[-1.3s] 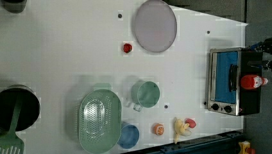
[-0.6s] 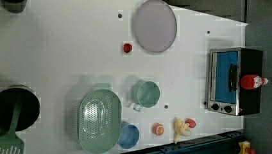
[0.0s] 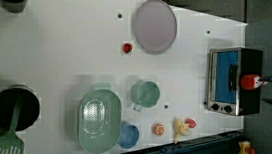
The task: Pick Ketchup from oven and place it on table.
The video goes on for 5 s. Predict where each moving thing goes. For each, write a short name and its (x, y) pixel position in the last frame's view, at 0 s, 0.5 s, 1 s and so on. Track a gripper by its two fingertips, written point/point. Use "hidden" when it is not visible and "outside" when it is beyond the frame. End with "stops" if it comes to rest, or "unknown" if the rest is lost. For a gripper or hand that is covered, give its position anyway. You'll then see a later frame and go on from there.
red ketchup bottle: (253, 82) (253, 82) (253, 83) (252, 85) (248, 80) (244, 74) (233, 72) (199, 80) (181, 83) (179, 81) (176, 80)
black robot gripper: (258, 80)/(261, 100) outside outside (253, 76)/(254, 94) (249, 72)/(252, 90) (245, 68)/(249, 87) (234, 66)/(238, 85) (201, 73)/(202, 88) (179, 77)/(184, 89) (185, 71)/(190, 87) (203, 63)/(207, 82)

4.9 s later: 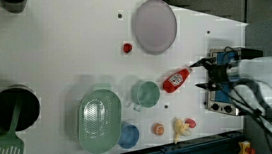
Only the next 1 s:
black robot gripper: (190, 66)/(195, 85) (241, 51)/(241, 74) outside

